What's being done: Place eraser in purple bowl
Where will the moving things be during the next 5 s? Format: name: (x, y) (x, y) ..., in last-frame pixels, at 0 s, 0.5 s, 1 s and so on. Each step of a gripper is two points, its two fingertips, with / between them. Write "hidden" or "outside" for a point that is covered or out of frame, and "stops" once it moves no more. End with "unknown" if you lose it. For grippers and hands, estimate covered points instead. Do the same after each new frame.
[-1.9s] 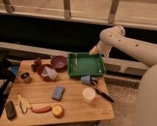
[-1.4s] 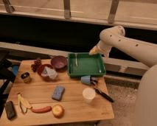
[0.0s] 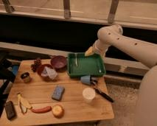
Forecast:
robot's right gripper: (88, 55)/(103, 57) (70, 64)/(85, 61) (57, 72)/(72, 66) (55, 73)/(71, 68) (41, 76)/(56, 68) (29, 83)/(44, 72) (30, 84)/(44, 73) (22, 90)/(37, 76) (10, 96)/(25, 81) outside/(12, 85) outside/(11, 86)

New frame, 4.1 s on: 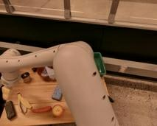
robot's right gripper: (8, 98)/(22, 82) outside/(11, 86) outside/(11, 86) outside/(8, 91) outside/(7, 94) outside/(6, 95) outside/(10, 98) outside/(15, 100) outside/(14, 101) outside/(11, 103) (2, 114)/(8, 108)

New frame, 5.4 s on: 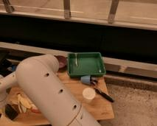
dark rectangular eraser: (11, 112) (13, 109) (17, 96) (27, 87) (35, 83) (38, 81) (42, 74) (47, 66) (50, 61) (52, 57) (54, 56)
robot's right gripper: (5, 111)/(6, 109) (6, 110)/(7, 109) (10, 95)/(11, 94) (21, 83)/(21, 82) (32, 79)/(33, 78) (32, 78)/(33, 78) (39, 68)/(40, 68) (45, 59)/(46, 59) (49, 53)/(50, 53) (50, 53)/(50, 52) (54, 50)/(55, 50)

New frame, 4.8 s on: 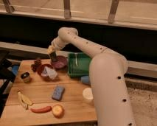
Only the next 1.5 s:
robot's right gripper: (52, 51)/(53, 51) (55, 50)/(57, 50) (51, 52)/(60, 52) (51, 52)/(61, 53)

